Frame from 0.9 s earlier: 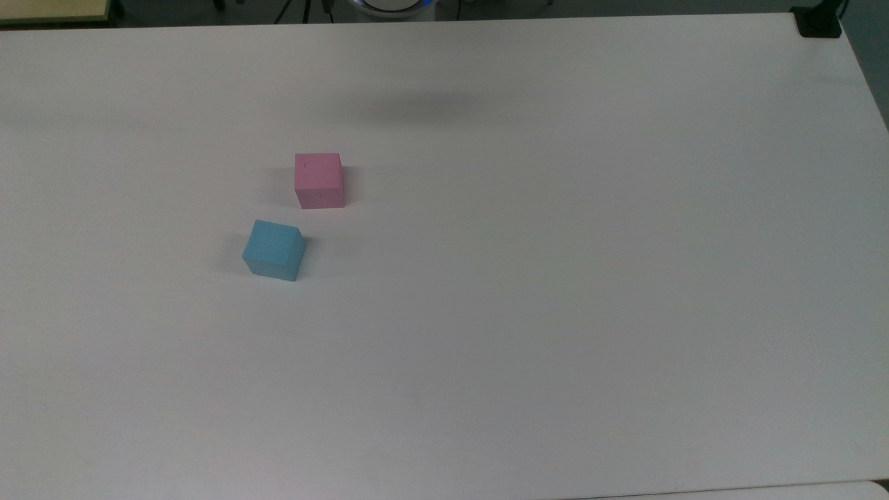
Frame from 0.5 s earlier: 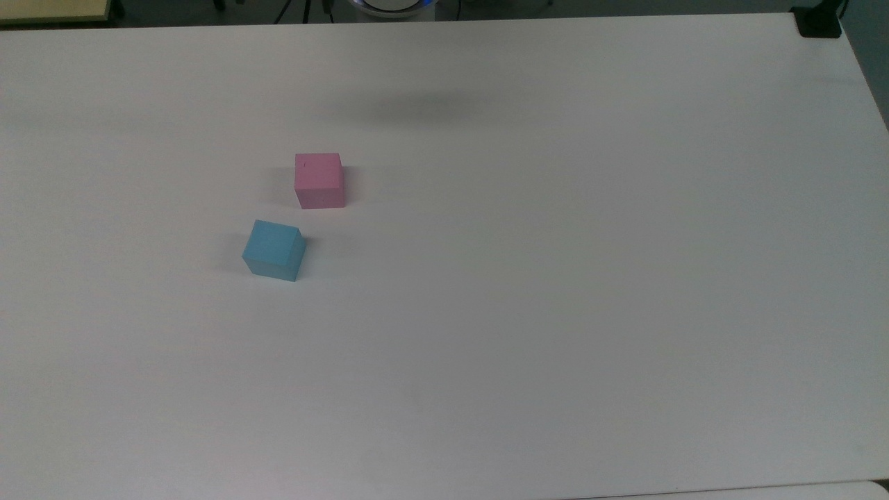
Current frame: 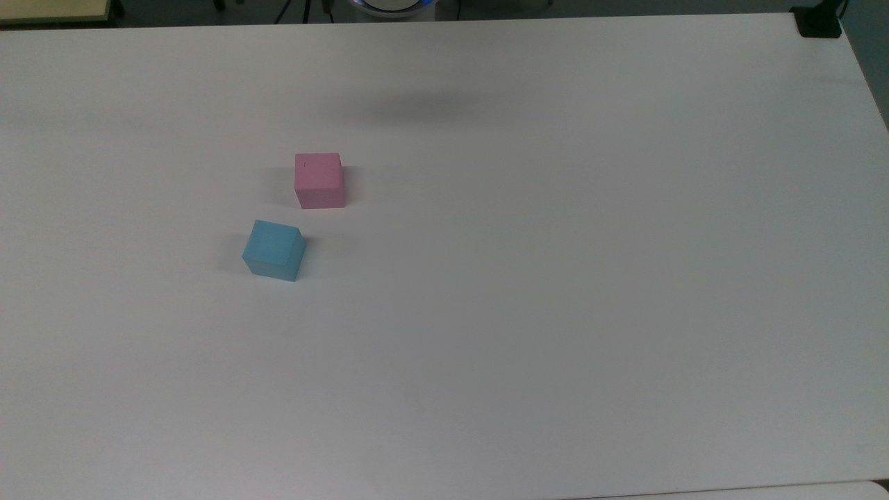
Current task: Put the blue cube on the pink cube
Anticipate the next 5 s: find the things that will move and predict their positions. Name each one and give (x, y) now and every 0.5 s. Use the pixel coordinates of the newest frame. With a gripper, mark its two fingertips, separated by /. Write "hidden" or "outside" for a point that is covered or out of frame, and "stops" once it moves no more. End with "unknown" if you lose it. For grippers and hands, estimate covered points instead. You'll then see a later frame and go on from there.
blue cube: (275, 250) (275, 250) (275, 250) (275, 250) (274, 246) (270, 226) (291, 166) (313, 138) (317, 152) stops
black robot gripper: (240, 3)/(328, 12) (178, 38)/(266, 35) (184, 152)/(263, 158) (220, 225)/(290, 240) (237, 235)/(302, 251) (242, 214)/(291, 229) (266, 155)/(312, 168) (289, 130)/(335, 138) (290, 144)/(340, 151) (278, 138)/(344, 148) (260, 107)/(329, 119)

